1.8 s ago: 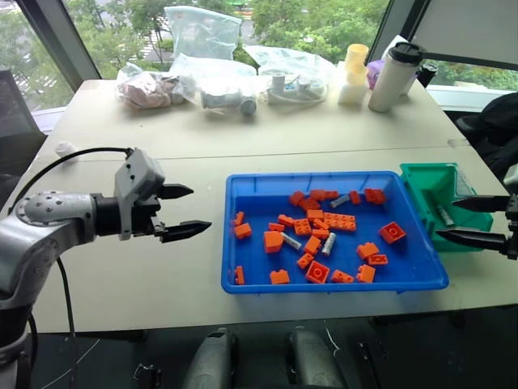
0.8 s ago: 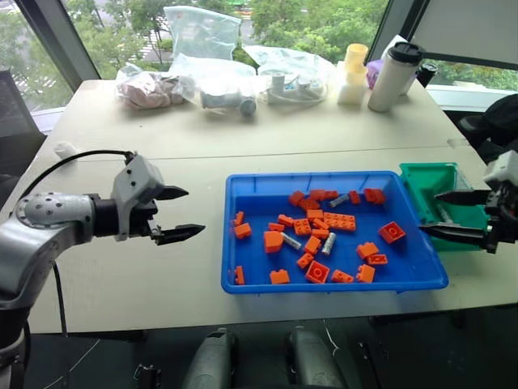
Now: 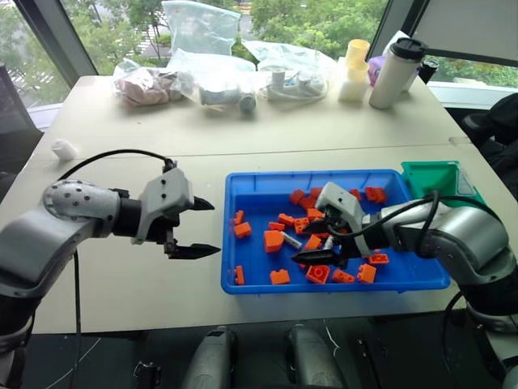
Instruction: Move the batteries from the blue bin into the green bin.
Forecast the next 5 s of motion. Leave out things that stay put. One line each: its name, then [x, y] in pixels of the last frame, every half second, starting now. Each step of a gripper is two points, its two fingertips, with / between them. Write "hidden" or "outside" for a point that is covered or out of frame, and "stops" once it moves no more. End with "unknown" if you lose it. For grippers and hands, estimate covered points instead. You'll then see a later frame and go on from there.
silver battery: [291, 241] [291, 241] [348, 186] [410, 164] [435, 204] hidden [433, 206] stops
silver battery: [329, 243] hidden hidden [330, 243] [329, 242] [329, 242] [329, 242] [329, 240] [359, 226] [396, 210] [426, 197]
rounded orange block: [273, 241] [273, 241] [265, 255] [259, 262] stops
left gripper: [215, 208]/[221, 250] [216, 213]/[223, 254] [234, 190]/[245, 230] [258, 173]/[270, 212] [274, 169]/[284, 207] [254, 191]/[258, 232] [249, 194]/[253, 235] [249, 193]/[253, 233] [258, 184]/[263, 223] [269, 173]/[277, 212] [276, 166]/[286, 205]
right gripper: [301, 231]/[291, 258] [293, 232]/[283, 254] [351, 182]/[343, 194] [413, 162]/[406, 167] [465, 171]/[432, 186] [380, 192]/[361, 221] [339, 228]/[329, 258] [334, 228]/[323, 250] [374, 208]/[354, 225] [424, 183]/[394, 196] [445, 155]/[410, 166]

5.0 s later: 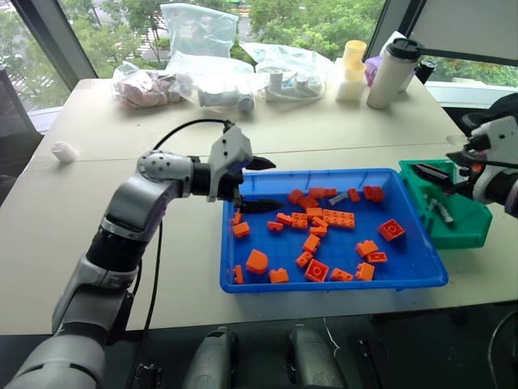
gray battery: [338, 198] [338, 197] [334, 198] [323, 203] [316, 203] [314, 204] [318, 203] [324, 202] [327, 201] stops
left gripper: [276, 166]/[286, 205] [264, 169]/[274, 208] [257, 171]/[267, 211] [257, 173]/[267, 213] [257, 174]/[268, 214] stops
right gripper: [445, 155]/[410, 166] [382, 170]/[359, 192] [342, 184]/[330, 206] [331, 195]/[326, 206] [329, 188]/[323, 208] [318, 189]/[314, 214] [312, 196]/[310, 210] [316, 188]/[311, 201] [327, 187]/[312, 204] [333, 193]/[310, 210] [328, 192]/[312, 207]

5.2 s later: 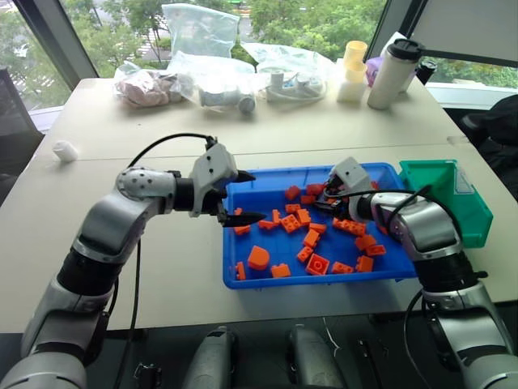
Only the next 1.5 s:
gray battery: [330, 200] [330, 201] [414, 166] [450, 178]
left gripper: [256, 178]/[267, 216] [257, 179]/[268, 216] [294, 162]/[303, 203] [308, 157]/[319, 196]
right gripper: [325, 190]/[313, 203] [333, 193]/[320, 210] [421, 159]/[399, 170] [459, 168]/[442, 177]

